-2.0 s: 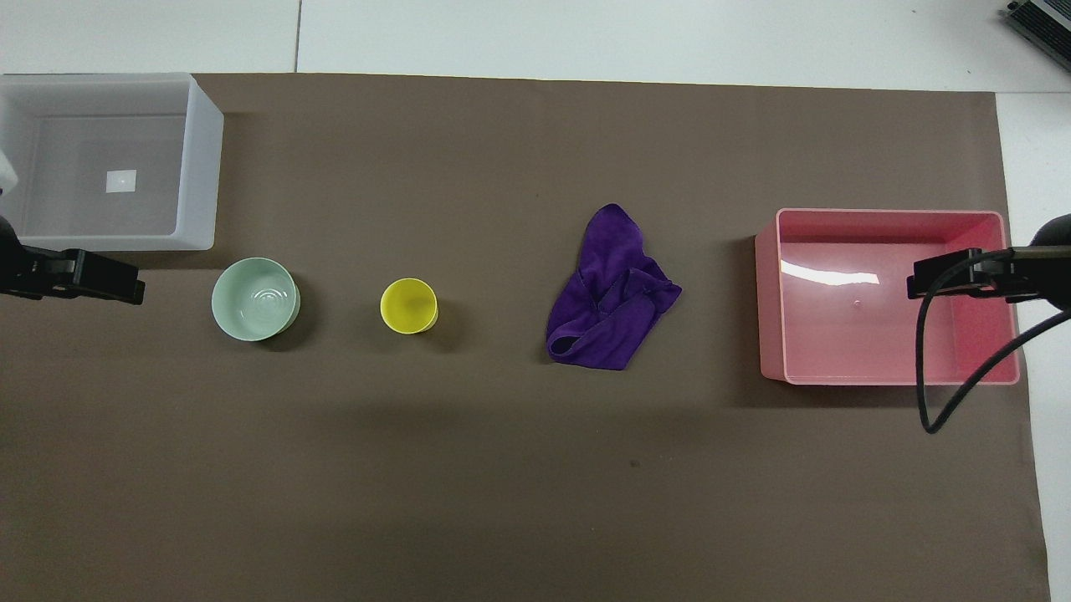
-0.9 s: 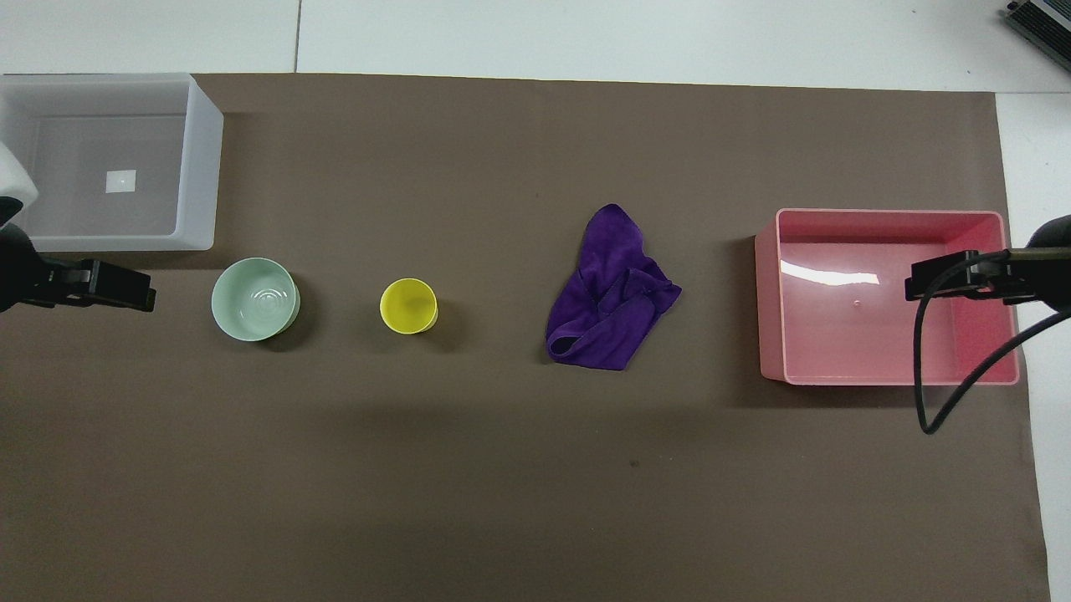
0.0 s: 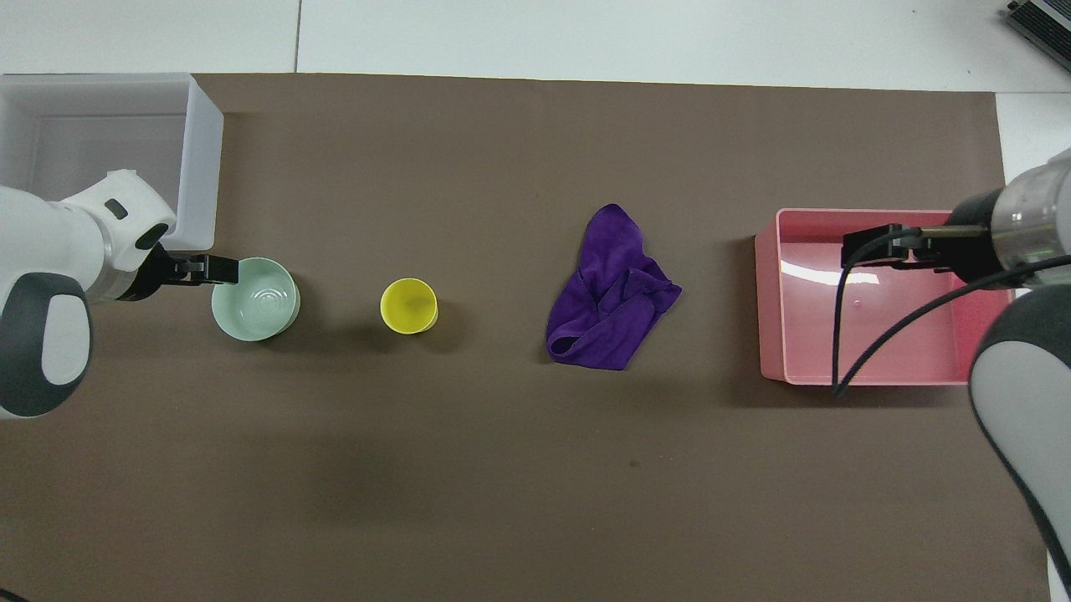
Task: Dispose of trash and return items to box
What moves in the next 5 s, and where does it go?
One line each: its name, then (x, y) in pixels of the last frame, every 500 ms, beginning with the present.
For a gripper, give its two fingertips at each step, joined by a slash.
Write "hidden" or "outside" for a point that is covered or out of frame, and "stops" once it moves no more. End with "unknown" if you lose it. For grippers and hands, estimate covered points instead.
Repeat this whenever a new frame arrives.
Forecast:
pale green bowl: (256, 299) (256, 299) (256, 296) (234, 269) (152, 194) (105, 143) (99, 144) (111, 157) (114, 162) hidden hidden
purple cloth: (611, 294) (611, 294) (611, 294) (611, 294) (610, 294) (611, 293) (633, 284) (707, 267) (811, 263) (886, 277) (895, 294)
robot's left gripper: (228, 275)/(158, 275) (249, 273)/(189, 276) (254, 296)/(224, 296) (217, 277)/(216, 277) (115, 202)/(113, 202) (77, 143)/(75, 143) (64, 153)/(62, 153) (78, 163)/(71, 164) (79, 139)/(20, 144) (180, 163)/(108, 155) (341, 243)/(275, 237)
robot's right gripper: (937, 262)/(850, 258) (783, 237)/(708, 233) (699, 236)/(633, 239) (649, 249)/(590, 257) (640, 275)/(584, 282) (630, 287)/(611, 291) (649, 280)/(643, 281) (727, 255)/(720, 256) (843, 249)/(835, 248) (933, 257)/(926, 257) (925, 288)/(919, 288)

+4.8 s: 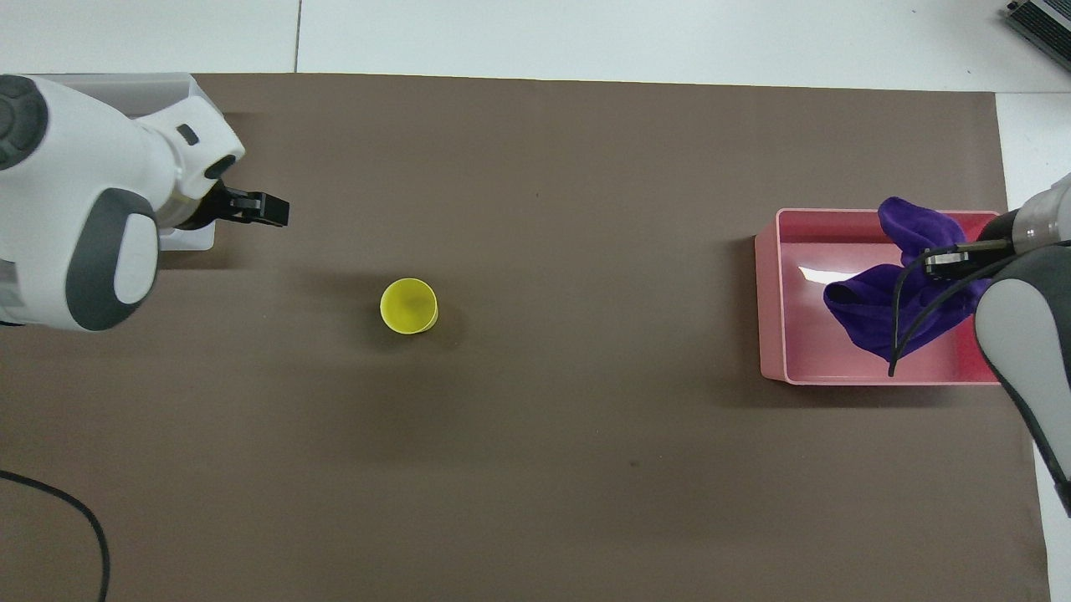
yellow cup: (408, 306) (408, 306) (410, 303) (355, 269) (195, 189) (86, 139) (82, 142) (97, 157) stops
purple cloth: (907, 286) (881, 304) (862, 315) (853, 314) stops
robot's left gripper: (268, 213)/(199, 205) (385, 266)/(322, 260) (416, 303)/(376, 300) (355, 279)/(353, 279) (173, 195)/(171, 196) (48, 140)/(46, 141) (56, 150)/(54, 151) (79, 157)/(62, 161) (89, 146)/(23, 152) (138, 163)/(66, 156) (244, 226)/(173, 214)
robot's right gripper: (936, 274)/(930, 274) (911, 305)/(905, 305) (882, 314)/(877, 314) (890, 307)/(862, 306) (915, 276)/(847, 272) (945, 264)/(867, 253) (1026, 286)/(934, 273) (1037, 299)/(945, 285) stops

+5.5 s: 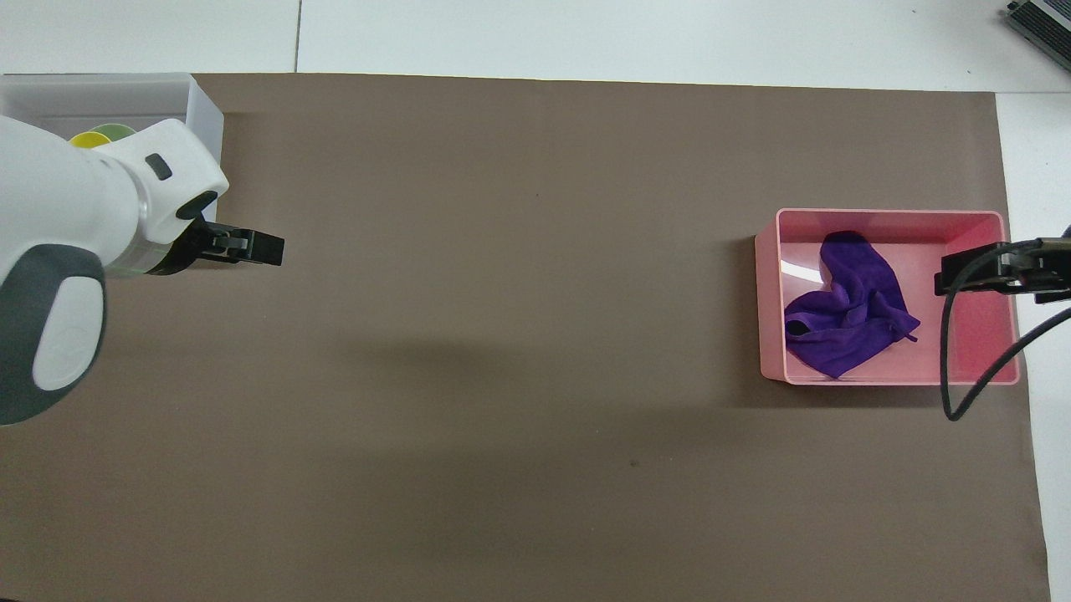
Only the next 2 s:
robot's left gripper: (270, 252)/(191, 242) (197, 242)/(106, 237) (195, 252)/(107, 249) (162, 250)/(73, 246) (163, 251)/(74, 246)

